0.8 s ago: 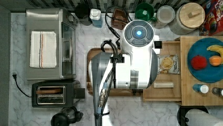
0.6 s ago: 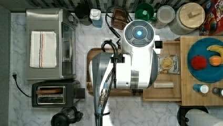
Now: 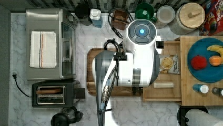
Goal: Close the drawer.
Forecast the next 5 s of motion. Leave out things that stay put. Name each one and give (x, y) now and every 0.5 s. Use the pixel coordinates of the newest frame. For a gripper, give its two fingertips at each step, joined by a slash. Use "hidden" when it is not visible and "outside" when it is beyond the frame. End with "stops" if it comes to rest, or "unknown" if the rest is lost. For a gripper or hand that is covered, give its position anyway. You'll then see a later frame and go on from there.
light wooden drawer: (162, 71) (162, 71) (162, 71) (162, 71) (162, 71) (162, 71) (162, 71) (164, 71) (169, 71) (176, 71) (183, 71)
small bag of potato chips: (164, 65) (164, 65) (164, 65) (164, 65) (164, 65) (164, 65) (164, 65) (166, 65) (171, 65) hidden hidden
cream rectangular stick: (163, 85) (163, 85) (163, 85) (163, 85) (163, 85) (163, 85) (163, 85) (165, 85) (170, 85) hidden hidden
gripper: (133, 56)/(130, 54) (137, 58)/(126, 53) (134, 61)/(119, 57) (124, 57)/(119, 57) (124, 59)/(121, 59) (126, 64)/(123, 64) (126, 66)/(123, 67) (130, 67)/(128, 68) (137, 66)/(135, 67) (148, 66)/(145, 66) (164, 66)/(161, 67)

